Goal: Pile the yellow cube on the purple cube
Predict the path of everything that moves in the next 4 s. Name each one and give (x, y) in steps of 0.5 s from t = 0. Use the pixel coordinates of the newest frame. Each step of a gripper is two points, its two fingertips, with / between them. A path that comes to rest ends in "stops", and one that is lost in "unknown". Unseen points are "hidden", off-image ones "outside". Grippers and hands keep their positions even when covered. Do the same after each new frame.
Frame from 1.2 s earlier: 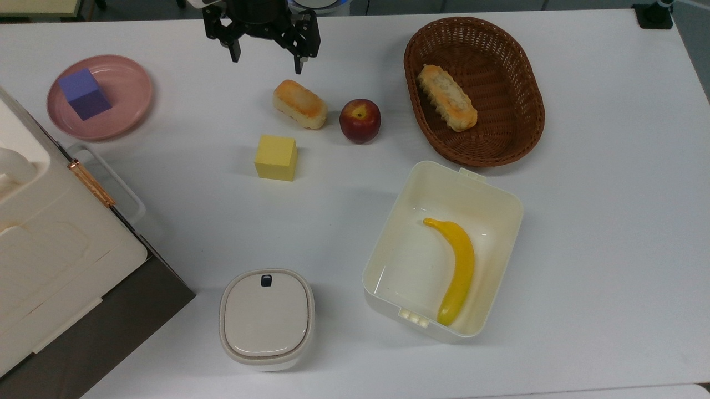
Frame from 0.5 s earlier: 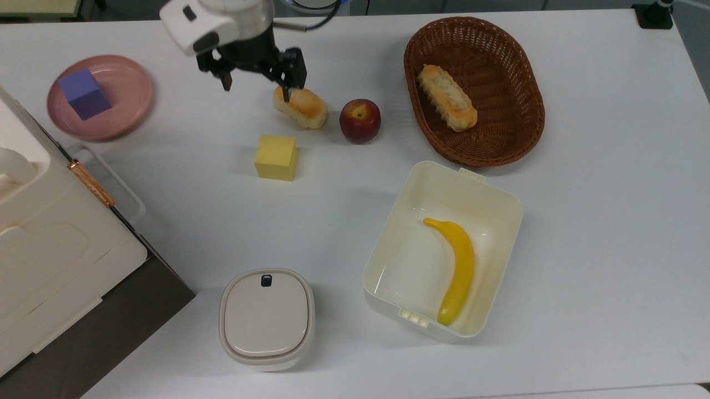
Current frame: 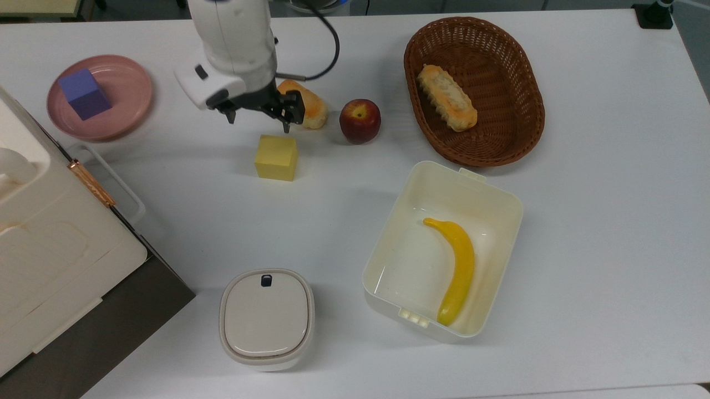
yellow cube: (276, 157) (276, 157) (269, 158) (232, 144) (137, 95) (77, 67) (69, 73) stops
gripper: (235, 119)/(285, 128) (251, 138)/(298, 145) (258, 152)/(301, 157) (226, 146)/(258, 150) (117, 92)/(151, 94) (57, 66)/(90, 64) (35, 71)/(87, 68) (82, 73)/(137, 75) (195, 80)/(253, 92)

